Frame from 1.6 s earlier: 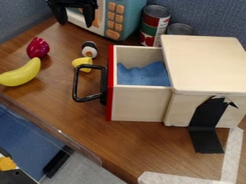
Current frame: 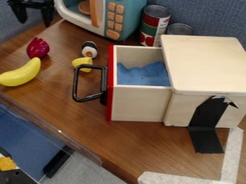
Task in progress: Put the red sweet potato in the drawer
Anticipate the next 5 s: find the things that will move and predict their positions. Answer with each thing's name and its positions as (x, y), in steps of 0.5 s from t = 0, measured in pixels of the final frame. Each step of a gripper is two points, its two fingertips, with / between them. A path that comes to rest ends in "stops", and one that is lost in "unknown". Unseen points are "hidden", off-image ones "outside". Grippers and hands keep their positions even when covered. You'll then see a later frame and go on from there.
red sweet potato: (38, 48) (38, 48) (38, 48) (38, 48) (38, 49) (44, 48) (74, 46) (104, 43) (128, 42) (139, 51) (131, 72)
black robot gripper: (23, 23)/(47, 27) (18, 35)/(41, 37) (20, 40)/(43, 41) (22, 44)/(44, 45) (23, 49)/(46, 49) (31, 52)/(54, 53) (60, 50)/(85, 50) (89, 48)/(116, 48) (112, 46)/(142, 47) (121, 48)/(152, 47) (111, 44)/(140, 43)

